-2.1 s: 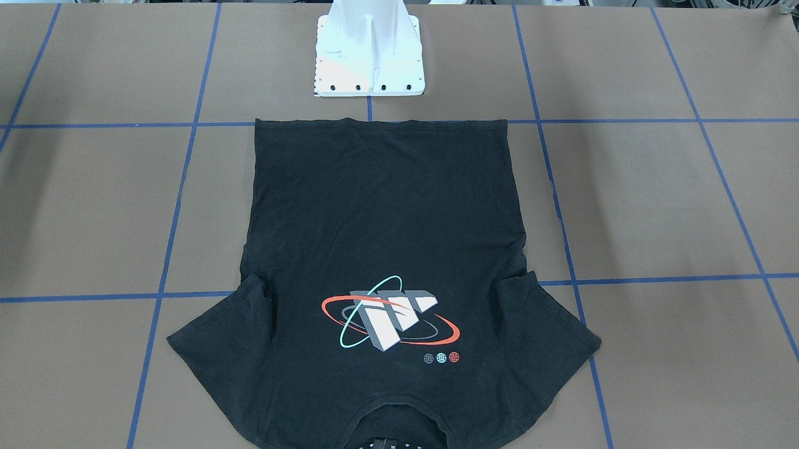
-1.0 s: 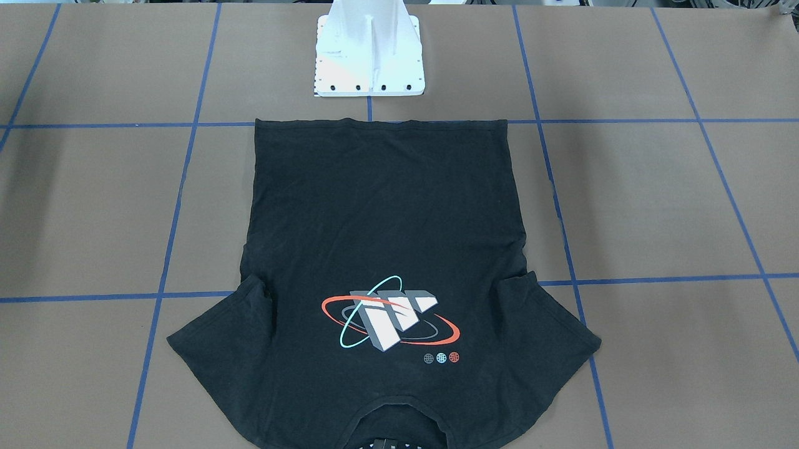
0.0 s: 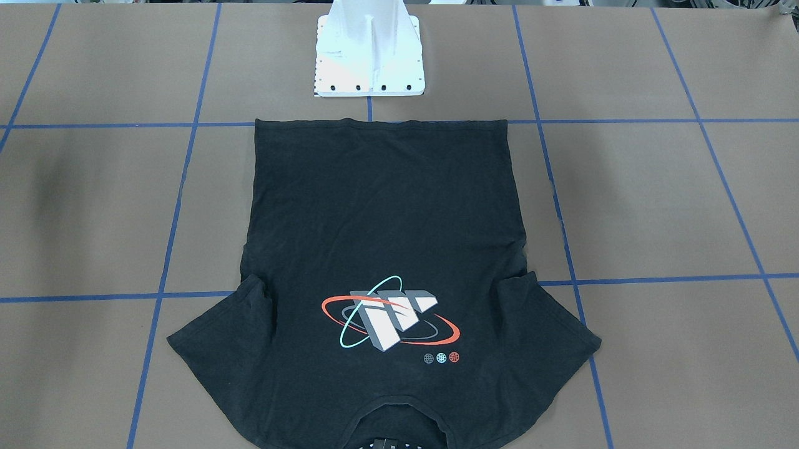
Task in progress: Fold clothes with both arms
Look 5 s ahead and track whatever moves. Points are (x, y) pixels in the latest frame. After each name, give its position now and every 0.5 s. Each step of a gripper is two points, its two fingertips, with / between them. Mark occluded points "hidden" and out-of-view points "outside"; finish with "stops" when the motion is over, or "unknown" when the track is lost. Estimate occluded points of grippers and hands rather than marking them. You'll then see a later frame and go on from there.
robot's left gripper: outside outside/(790, 255) outside/(789, 281) outside/(780, 294) outside/(777, 297) stops
robot's right gripper: outside (51, 265)/outside (115, 297)/(57, 323) (170, 321)/(118, 342) (197, 330)/(150, 349) (195, 331)/(153, 348) (195, 332)/(159, 345) (194, 333)/(163, 344) (192, 336)/(172, 343) (187, 341)/(185, 342) (201, 344)/(199, 345)

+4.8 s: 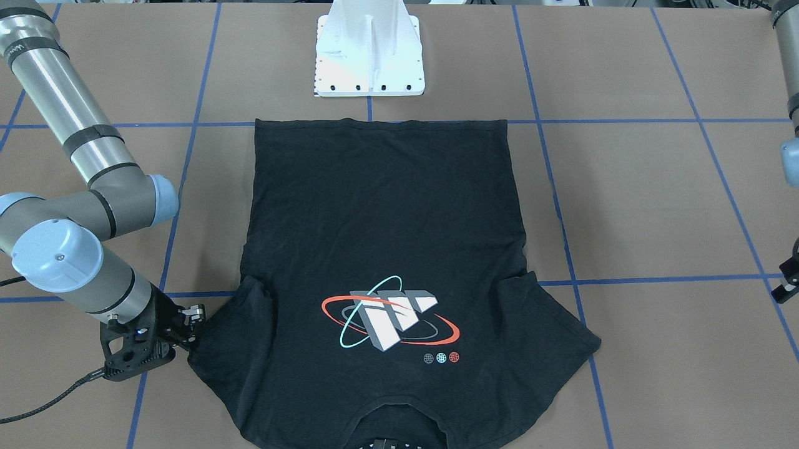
robot's left gripper: outside/(777, 300) outside/(777, 300) outside/(778, 299) outside/(780, 299) outside/(783, 299) outside/(783, 299) outside/(783, 300) (776, 328)/(726, 314) (665, 344)/(620, 334) (614, 342)/(573, 333) (608, 337)/(569, 330)
robot's right gripper: (194, 343)/(192, 344) (207, 344)/(206, 345) (232, 335)/(230, 336) (284, 332)/(282, 333) (319, 352)/(317, 352) (329, 353)/(327, 354) (353, 344)/(311, 359) (346, 342)/(293, 357) (307, 328)/(255, 343) stops

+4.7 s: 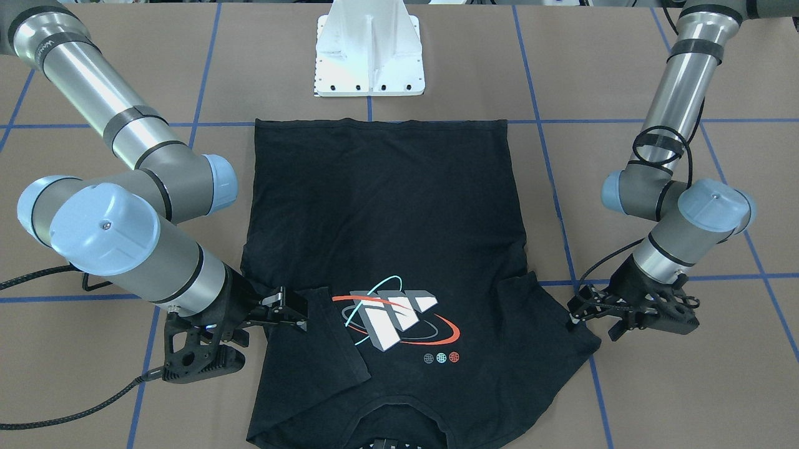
robot's left gripper: (609, 339)/(570, 331) (606, 337)/(571, 331) (611, 341)/(579, 337) (611, 344)/(582, 341) (608, 348)/(583, 345) (605, 349)/(581, 346) (603, 349)/(580, 346) (602, 348)/(580, 345) (599, 347)/(582, 345) (587, 346)/(586, 346) (584, 342)/(583, 342)

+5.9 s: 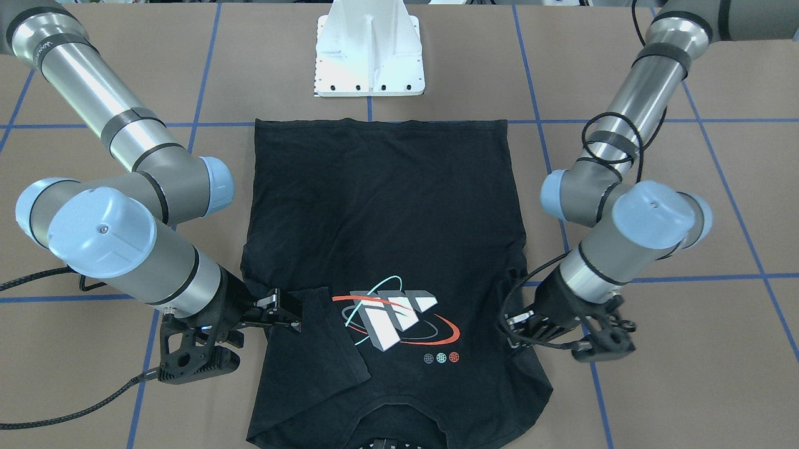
robot's left gripper: (511, 352)/(511, 352) (459, 365)/(458, 365) (449, 362)/(448, 362) (448, 358)/(433, 359) (470, 328)/(427, 325) (521, 258)/(484, 251) (552, 191)/(518, 181) (556, 174)/(522, 162) (550, 172)/(516, 158) stops
robot's right gripper: (297, 328)/(245, 341) (294, 329)/(242, 342) (291, 330)/(240, 342) (289, 328)/(238, 340) (276, 302)/(227, 313) (255, 240)/(210, 247) (255, 180)/(214, 186) (274, 147)/(236, 154) (279, 131)/(242, 135) (281, 124)/(246, 128) (278, 124)/(246, 127)

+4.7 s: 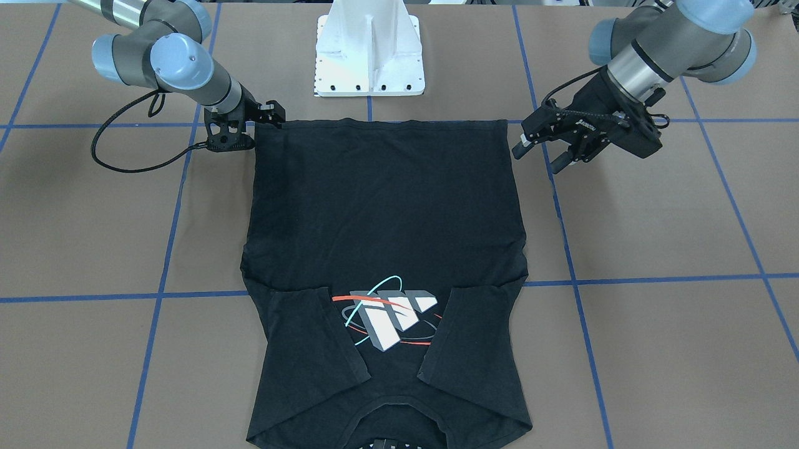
robot's left gripper: (549, 172)/(514, 158) (549, 172)/(514, 157) (547, 171)/(512, 157) (547, 171)/(512, 157) (547, 172)/(512, 157) (547, 171)/(512, 157) (535, 162)/(501, 149) (523, 140)/(491, 131) (512, 126)/(481, 121) stops
robot's right gripper: (280, 124)/(246, 128) (278, 124)/(246, 127) (275, 124)/(249, 127) (274, 124)/(249, 126) (264, 124)/(258, 125) (263, 122)/(262, 122) (265, 117)/(264, 117) (265, 107)/(263, 107) (265, 99)/(264, 99) stops

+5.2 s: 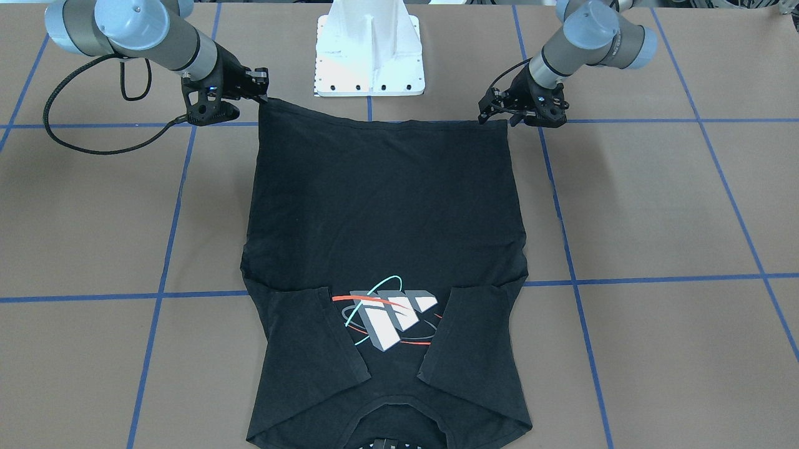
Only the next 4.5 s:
black printed T-shirt: (385, 284) (385, 284) (385, 284) (385, 284) (385, 284) (383, 269) (374, 222) (373, 206) (373, 210) (373, 213)
robot's left gripper: (507, 125)/(479, 123) (504, 124)/(478, 122) (502, 124)/(480, 123) (493, 124)/(483, 123) (486, 121)/(485, 120) (490, 94)/(489, 94) (492, 55)/(491, 55) (480, 32)/(479, 31) (488, 57)/(487, 57) (511, 95)/(510, 95)
robot's right gripper: (265, 99)/(264, 99) (265, 98)/(263, 98) (264, 98)/(262, 98) (263, 98)/(262, 99) (262, 98)/(261, 99) (249, 80)/(248, 80) (226, 58)/(225, 58) (226, 45)/(225, 45) (219, 64)/(217, 64) (215, 101)/(214, 101)

